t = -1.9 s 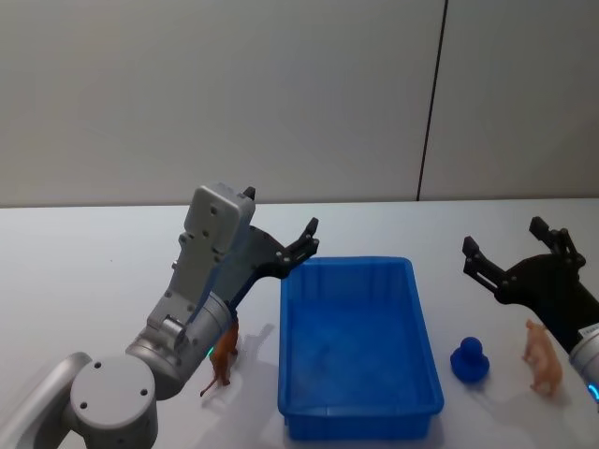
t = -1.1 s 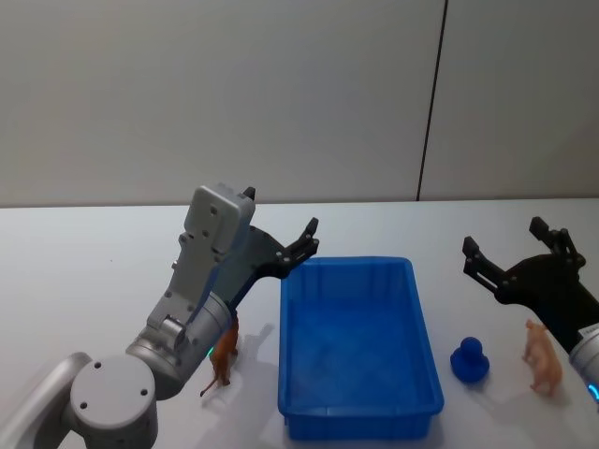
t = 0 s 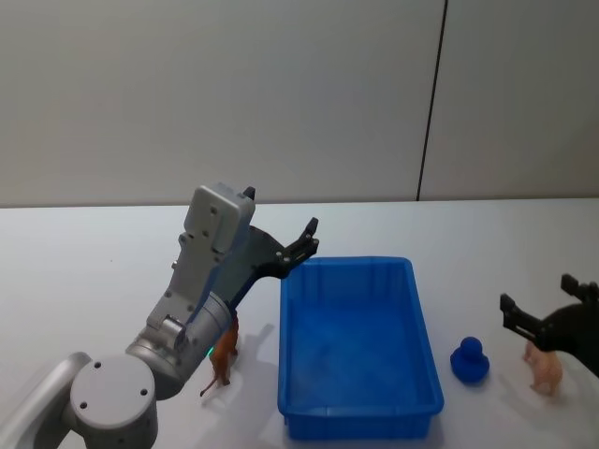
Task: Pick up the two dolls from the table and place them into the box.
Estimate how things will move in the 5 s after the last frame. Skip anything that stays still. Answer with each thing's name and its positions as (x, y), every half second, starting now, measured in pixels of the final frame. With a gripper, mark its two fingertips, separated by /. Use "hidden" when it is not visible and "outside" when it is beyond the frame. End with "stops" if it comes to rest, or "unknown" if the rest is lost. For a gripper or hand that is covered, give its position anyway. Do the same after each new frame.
pink toy pig: (543, 357) (543, 357) (543, 357) (543, 357) (542, 352) (544, 332) (544, 307) (510, 259) (447, 243) (406, 313) (381, 357)
robot's right gripper: (504, 304)/(562, 284) (519, 341)/(576, 324) (519, 366)/(574, 350) (510, 376)/(564, 361) (518, 373)/(553, 364) (531, 360)/(553, 355) (532, 324)/(554, 318) (500, 281)/(522, 273) (439, 267)/(458, 256) (385, 288)/(403, 275) (366, 309)/(403, 281)

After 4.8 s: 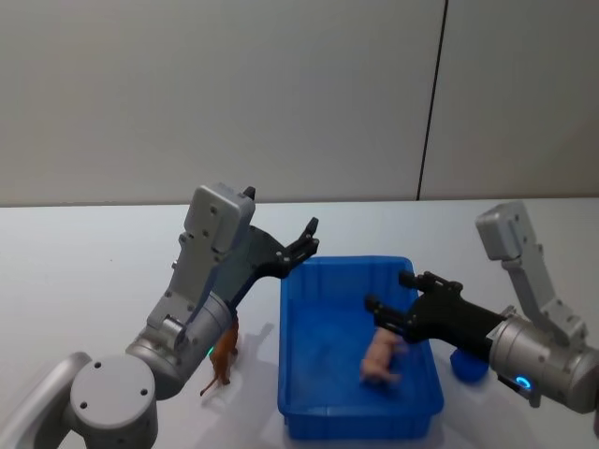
blue rubber duck: (470, 361) (470, 361) (470, 361) (470, 361) (470, 361) (470, 361) (469, 356) (465, 327) (448, 293) (416, 286) (384, 278)
robot's right gripper: (370, 303)/(400, 281) (374, 306)/(417, 275) (419, 309)/(465, 282) (449, 325)/(495, 301) (449, 345)/(494, 322) (453, 355)/(490, 337) (462, 350)/(479, 343) (463, 325)/(472, 320) (447, 261)/(453, 257) (403, 245)/(408, 242) (381, 270)/(390, 264)

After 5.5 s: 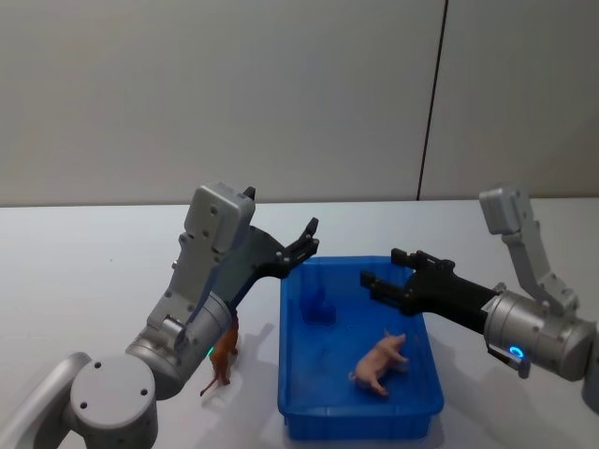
blue rubber duck: (317, 307) (335, 334) (357, 340) stops
brown toy lion: (224, 340) (224, 340) (224, 340) (224, 340) (224, 340) (224, 340) (224, 340) (224, 340) (224, 340) (221, 338) (217, 329)
robot's left gripper: (251, 189)/(311, 219) (251, 189)/(311, 219) (251, 189)/(311, 219) (235, 199)/(295, 229) (203, 232)/(264, 257) (187, 270)/(248, 288) (193, 303)/(250, 321) (194, 323)/(248, 344) (190, 338)/(237, 356) (201, 347)/(224, 356) (203, 346)/(218, 352)
robot's right gripper: (366, 278)/(393, 259) (388, 270)/(429, 244) (435, 267)/(479, 245) (448, 266)/(494, 246) (453, 266)/(498, 246) stops

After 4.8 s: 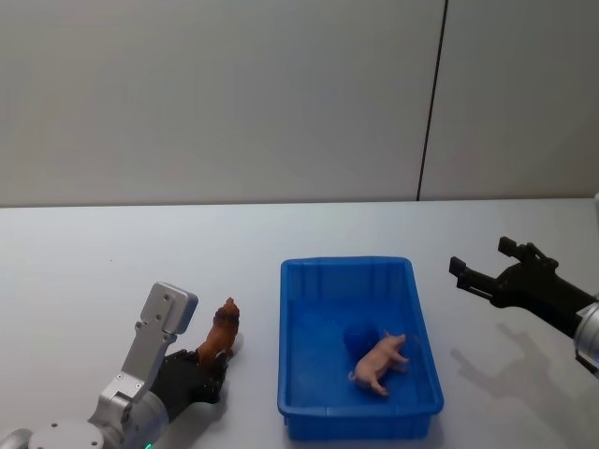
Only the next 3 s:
blue rubber duck: (361, 340) (361, 340) (361, 340) (361, 340) (361, 340) (361, 340) (350, 352)
brown toy lion: (219, 337) (214, 318) (235, 279) (256, 239) (305, 240) (338, 270) (318, 340)
robot's left gripper: (205, 349)/(219, 355) (199, 330)/(215, 336) (199, 282)/(215, 289) (240, 248)/(254, 258) (288, 249)/(302, 261) (318, 262)/(335, 279) (321, 258)/(357, 295)

